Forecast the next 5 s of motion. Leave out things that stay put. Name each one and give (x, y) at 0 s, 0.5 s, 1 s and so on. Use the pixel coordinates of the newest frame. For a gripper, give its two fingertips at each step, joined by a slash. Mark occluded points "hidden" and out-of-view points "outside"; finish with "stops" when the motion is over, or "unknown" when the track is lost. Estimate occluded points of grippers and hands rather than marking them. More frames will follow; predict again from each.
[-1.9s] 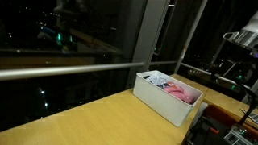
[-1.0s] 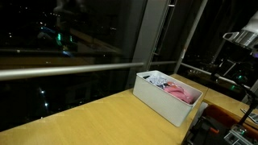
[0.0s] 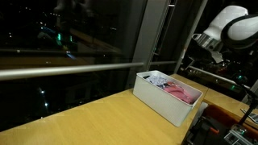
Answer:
lilac patterned cloth: (156, 82) (156, 82) (156, 83) (155, 83) (152, 76) (145, 58) (135, 29) (115, 11) (117, 55) (118, 87) (111, 106)
pink and orange cloth: (177, 93) (177, 93) (176, 93) (175, 93) (172, 88) (168, 72) (164, 47) (157, 34) (155, 79) (153, 110) (148, 123)
dark navy cloth: (162, 88) (162, 88) (162, 88) (161, 88) (158, 85) (152, 74) (144, 55) (131, 51) (130, 90) (128, 117) (121, 130)
gripper: (183, 70)/(179, 73) (168, 78)/(163, 81) (160, 88)/(155, 91) (155, 92)/(152, 94) (154, 83)/(153, 83) (155, 60)/(154, 60) (151, 26)/(150, 26) outside (120, 54)/(120, 54) (128, 88)/(128, 88) (132, 85)/(130, 88)

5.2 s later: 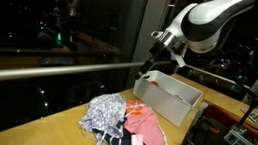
peach shirt with lettering: hidden hidden hidden hidden hidden hidden hidden (146, 63) (136, 41) (126, 53) (118, 71)
brown plush animal: hidden hidden hidden hidden hidden hidden hidden (166, 60) (166, 34) (167, 38) (164, 54)
white towel: (177, 101) (177, 101) (177, 101) hidden hidden hidden hidden (164, 79) (152, 64) (143, 84) (137, 99)
gripper: (138, 76)/(136, 79) (160, 74)/(157, 76) (173, 89)/(170, 93) (172, 100)/(168, 104) (168, 104)/(165, 107) (164, 101)/(163, 102) (159, 88)/(159, 88) (157, 63)/(157, 63) (148, 36)/(148, 36) (136, 28)/(136, 28) (136, 65)/(136, 65)

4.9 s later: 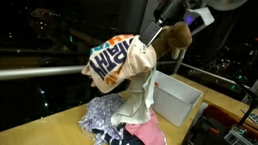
peach shirt with lettering: (119, 61) (114, 99) (104, 124) (99, 132) stops
brown plush animal: (168, 41) (153, 90) (135, 125) (127, 136) stops
white towel: (137, 99) (136, 101) (133, 111) (131, 117) stops
red plush radish with green leaves: (156, 87) (156, 87) (156, 87) (156, 87) (156, 87) (156, 87) (156, 87) (156, 88) (156, 87) (154, 82) (153, 70)
gripper: (136, 55)/(136, 55) (135, 83)/(134, 83) (138, 83)/(135, 86) (149, 74)/(146, 75) (165, 75)/(162, 78) (164, 82)/(160, 85) (158, 85)/(153, 88) (155, 86)/(151, 89) (154, 87)/(152, 88) (152, 82)/(152, 83) (151, 69)/(151, 69)

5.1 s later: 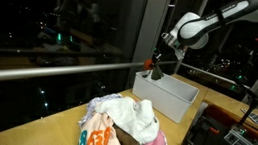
white towel: hidden hidden hidden hidden hidden hidden hidden hidden (165, 92) (156, 70) (147, 56)
red plush radish with green leaves: (153, 68) (160, 62) (163, 72) (148, 106) (147, 108) stops
gripper: (151, 67)/(151, 67) (157, 59)/(157, 59) (160, 69)/(160, 70) (163, 69)/(162, 72) (178, 77)/(176, 81) (178, 94)/(175, 99) (170, 102)/(167, 107) (166, 102)/(165, 104) (163, 96)/(162, 97) (160, 65)/(158, 66) (148, 44)/(147, 45)

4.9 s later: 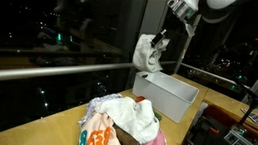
lilac patterned cloth: (104, 116) (104, 116) (104, 116) (104, 116) (104, 116) (104, 116) (104, 116) (104, 116) (101, 117) (98, 117) (91, 119)
pink and orange cloth: (144, 126) (144, 126) (144, 126) (144, 126) (144, 126) (144, 126) (144, 126) (144, 127) (141, 128) (138, 129) (131, 130)
peach shirt with lettering: (99, 133) (99, 133) (99, 133) (99, 133) (99, 133) (99, 133) (99, 133) (98, 132) (94, 132) (89, 132) (80, 132)
brown plush animal: (127, 136) (127, 136) (127, 136) (127, 136) (127, 136) (127, 136) (127, 136) (127, 136) (123, 138) (117, 140) (103, 143)
white towel: (131, 117) (131, 117) (131, 117) (131, 118) (131, 118) (131, 118) (131, 118) (131, 118) (127, 121) (123, 125) (112, 128)
white towel: (149, 53) (140, 65) (131, 90) (127, 100) (127, 100) (127, 100) (127, 100) (127, 101) (124, 104) (121, 107) (111, 110)
gripper: (152, 46)/(151, 47) (143, 55)/(142, 56) (145, 62)/(142, 66) (145, 61)/(142, 66) (145, 62)/(142, 67) (145, 62)/(142, 67) (139, 75)/(135, 83) (133, 104)/(129, 118) (131, 120)/(127, 137) (121, 127)/(119, 136) (108, 131)/(108, 132)

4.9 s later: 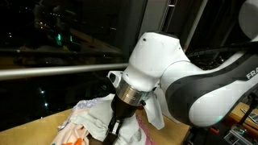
white towel: (112, 129) (117, 119) (133, 83) (158, 67) (160, 74) (160, 81) hidden hidden hidden hidden hidden
white towel: (110, 112) (111, 102) (132, 66) (161, 57) (162, 68) (160, 79) hidden hidden hidden hidden hidden
gripper: (109, 132)/(108, 134) (113, 104)/(113, 104) (142, 51)/(142, 51) (169, 41)/(169, 41) (170, 56)/(170, 56) (163, 77)/(163, 78) (159, 79)/(156, 84) (134, 79)/(128, 92) (106, 112)/(98, 133) (93, 124)/outside (89, 129)/(85, 140)

